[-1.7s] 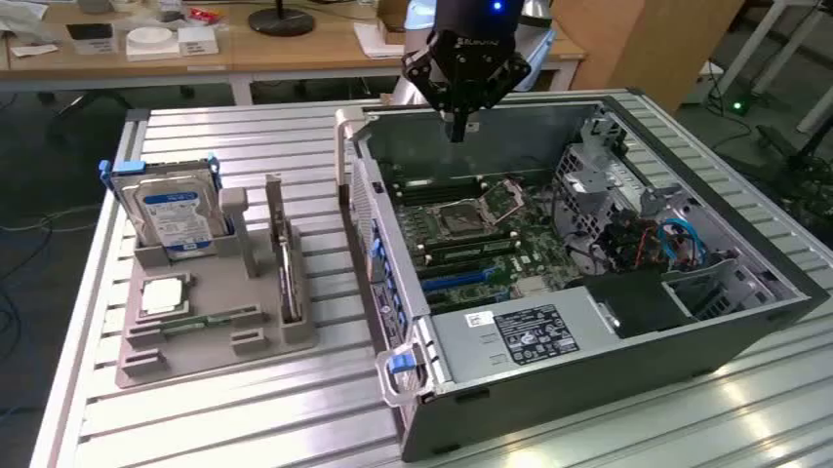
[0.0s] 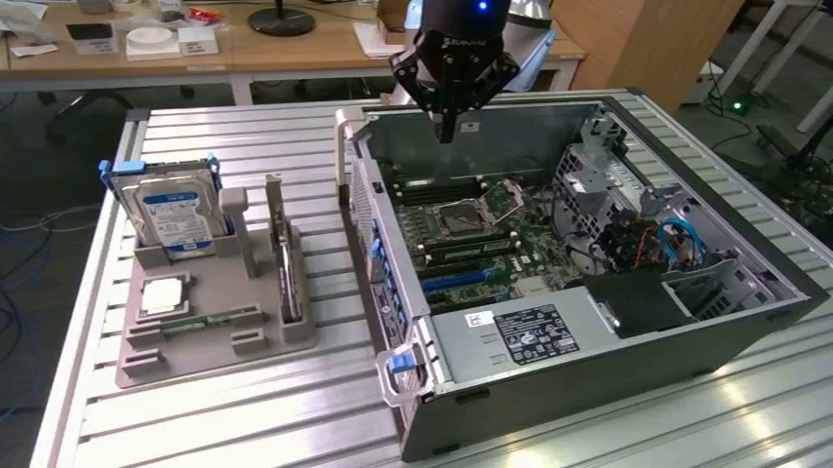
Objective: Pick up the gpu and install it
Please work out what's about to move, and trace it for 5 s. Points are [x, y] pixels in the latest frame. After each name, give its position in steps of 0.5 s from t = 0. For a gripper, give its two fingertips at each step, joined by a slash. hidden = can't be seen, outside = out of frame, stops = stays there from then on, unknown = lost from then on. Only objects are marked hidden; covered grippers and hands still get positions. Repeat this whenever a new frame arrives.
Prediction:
gripper: [442, 139]/[442, 139] [439, 139]/[438, 139] [435, 140]/[435, 140] [432, 140]/[432, 140] [429, 140]/[429, 140] [427, 140]/[426, 140] [424, 141]/[424, 141] [420, 141]/[420, 141] [416, 142]/[416, 142] [413, 142]/[413, 142] [410, 142]/[410, 142]

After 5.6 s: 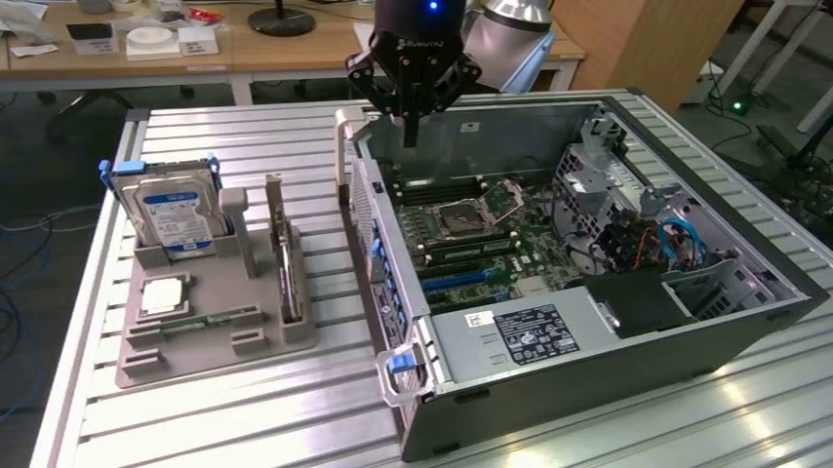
gripper: [407, 143]/[406, 143] [404, 143]/[403, 143] [400, 144]/[400, 144] [398, 144]/[398, 144] [395, 145]/[395, 145] [392, 145]/[392, 145] [389, 146]/[389, 146] [385, 146]/[385, 146] [380, 147]/[380, 147] [375, 148]/[374, 148] [368, 148]/[367, 148]

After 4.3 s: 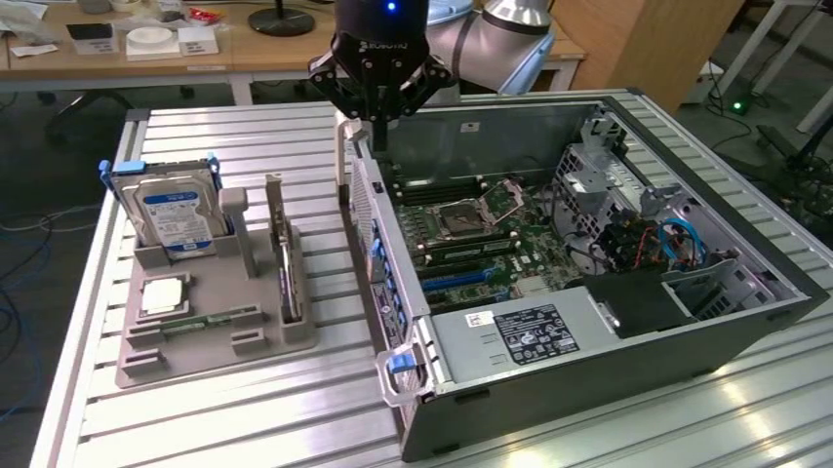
gripper: [377, 147]/[376, 147] [371, 148]/[370, 148] [363, 149]/[363, 149] [357, 150]/[357, 150] [352, 150]/[352, 150] [346, 151]/[346, 151] [341, 152]/[341, 152] [333, 153]/[333, 153] [327, 154]/[327, 154] [320, 155]/[320, 155] [313, 156]/[312, 156]

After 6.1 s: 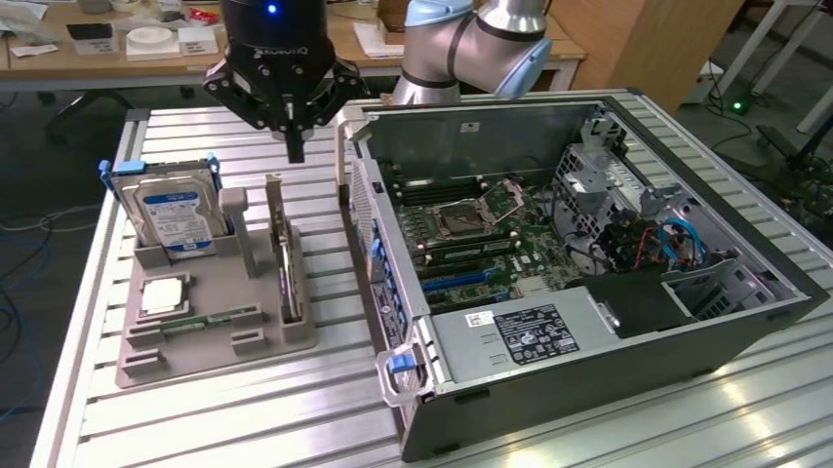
gripper: [296, 158]/[296, 158] [288, 160]/[288, 160] [281, 161]/[281, 161] [273, 162]/[273, 162] [265, 163]/[265, 163] [261, 164]/[261, 164] [261, 164]/[260, 164] [261, 164]/[260, 164] [261, 164]/[260, 164] [273, 163]/[247, 165] [284, 161]/[236, 164]

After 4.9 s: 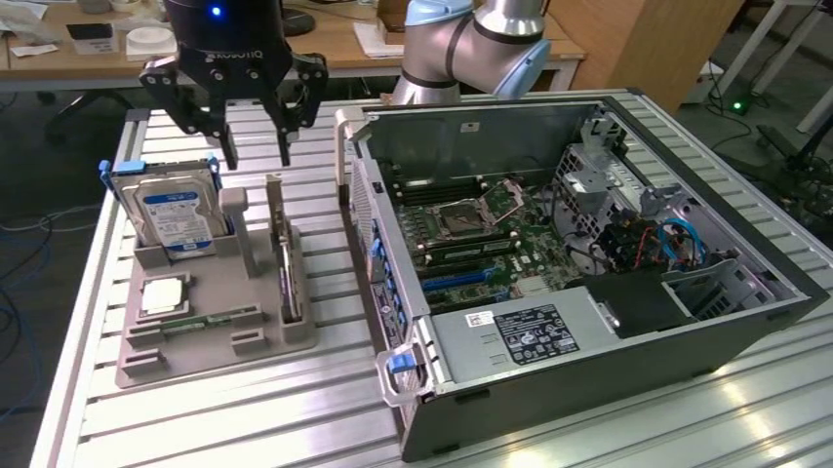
gripper: [284, 161]/[236, 164] [291, 159]/[227, 162] [298, 156]/[219, 160] [297, 155]/[218, 162] [297, 156]/[219, 165] [298, 158]/[220, 168] [298, 161]/[221, 172] [293, 169]/[229, 177] [292, 176]/[232, 184] [284, 181]/[243, 187] [284, 182]/[244, 188]

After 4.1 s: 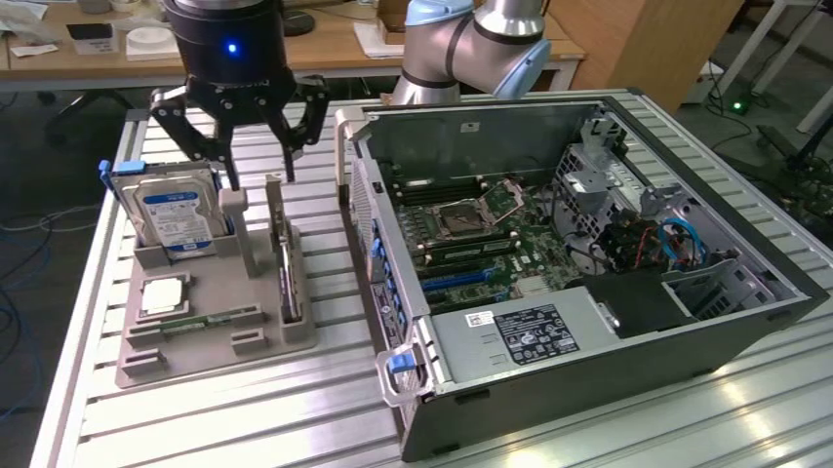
gripper: [290, 177]/[235, 185] [284, 181]/[244, 187] [284, 182]/[244, 188] [287, 182]/[242, 189] [289, 183]/[242, 191] [290, 189]/[243, 196] [290, 195]/[244, 202] [291, 199]/[245, 207] [292, 205]/[247, 212] [293, 209]/[248, 217] [293, 213]/[249, 220]

